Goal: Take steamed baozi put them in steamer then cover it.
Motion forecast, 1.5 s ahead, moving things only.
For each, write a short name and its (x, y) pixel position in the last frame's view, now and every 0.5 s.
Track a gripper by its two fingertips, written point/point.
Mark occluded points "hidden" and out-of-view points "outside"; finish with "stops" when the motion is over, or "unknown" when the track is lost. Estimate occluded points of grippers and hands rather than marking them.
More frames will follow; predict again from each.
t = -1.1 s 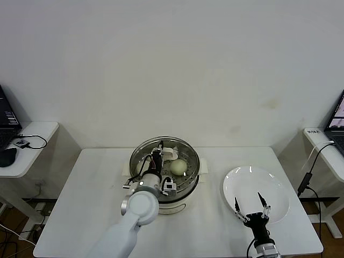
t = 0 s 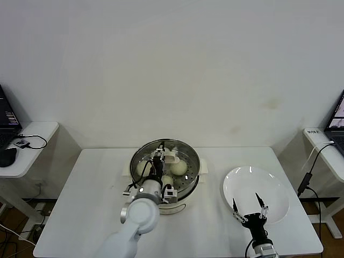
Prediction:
robot's left gripper: (163, 142)/(164, 150) (152, 146)/(158, 163) (103, 166)/(127, 178) (81, 195)/(107, 197)
robot's right gripper: (255, 194)/(234, 198) (255, 195)/(234, 199) (251, 195)/(229, 200) (246, 206)/(225, 212)

